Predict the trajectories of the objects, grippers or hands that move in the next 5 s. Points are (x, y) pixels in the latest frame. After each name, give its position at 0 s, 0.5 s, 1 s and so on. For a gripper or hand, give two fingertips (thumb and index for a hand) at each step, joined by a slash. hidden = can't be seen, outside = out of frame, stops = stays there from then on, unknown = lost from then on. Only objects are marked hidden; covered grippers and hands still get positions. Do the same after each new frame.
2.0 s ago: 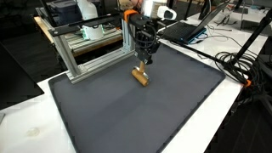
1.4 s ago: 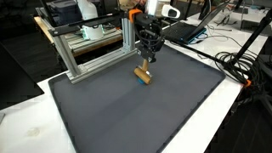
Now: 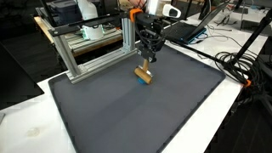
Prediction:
wooden roller: (144, 73) (137, 76) (133, 69) (131, 58) (135, 51) (140, 50) (145, 52) (147, 54) (147, 57) (144, 66) (144, 68)
human hand: (141, 6)/(139, 9) outside outside (162, 8)/(162, 12) (168, 7)/(168, 10) (170, 6)/(170, 10) (170, 6)/(169, 9) (166, 6)/(167, 10) (162, 6)/(162, 10) (160, 6)/(160, 10) outside
gripper: (151, 58)/(145, 54) (144, 62)/(139, 58) (137, 58)/(133, 53) (131, 36)/(131, 31) (134, 32)/(137, 28) (137, 30)/(144, 27) (142, 33)/(151, 31) (145, 36)/(154, 35) (144, 39)/(153, 38) (141, 48)/(150, 48) (140, 51)/(150, 51)

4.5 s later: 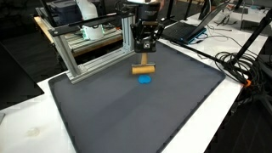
wooden roller: (144, 66) (144, 68) (144, 70) (144, 72) (144, 72) (144, 73) (145, 73) (145, 74) (145, 76) stops
gripper: (140, 49)/(150, 48) (141, 51)/(150, 51) (142, 52)/(151, 53) (143, 55)/(151, 56) (143, 56)/(151, 57) (142, 57)/(151, 58) (142, 57)/(151, 58) (142, 58)/(151, 59) (142, 59)/(152, 60) stops

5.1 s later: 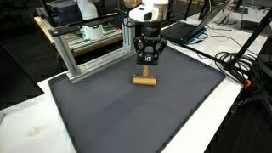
wooden roller: (145, 78) (145, 75) (145, 72) (145, 69) (143, 66) (139, 51) (134, 37) (127, 35) (122, 34) (120, 34) (118, 33)
gripper: (143, 61)/(152, 62) (142, 60)/(151, 60) (142, 57)/(151, 57) (142, 56)/(151, 56) (141, 53)/(150, 53) (135, 33)/(144, 33) (130, 16)/(138, 15) (123, 16)/(130, 15) (117, 16)/(124, 14) (114, 15)/(121, 14) (112, 16)/(119, 14)

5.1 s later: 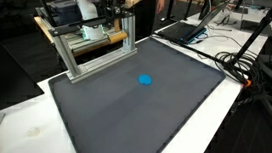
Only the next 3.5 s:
gripper: (112, 16)/(119, 14) (110, 15)/(119, 12) (109, 12)/(123, 9) (106, 11)/(121, 10) (103, 8)/(120, 8) outside outside (142, 3)/(157, 2)

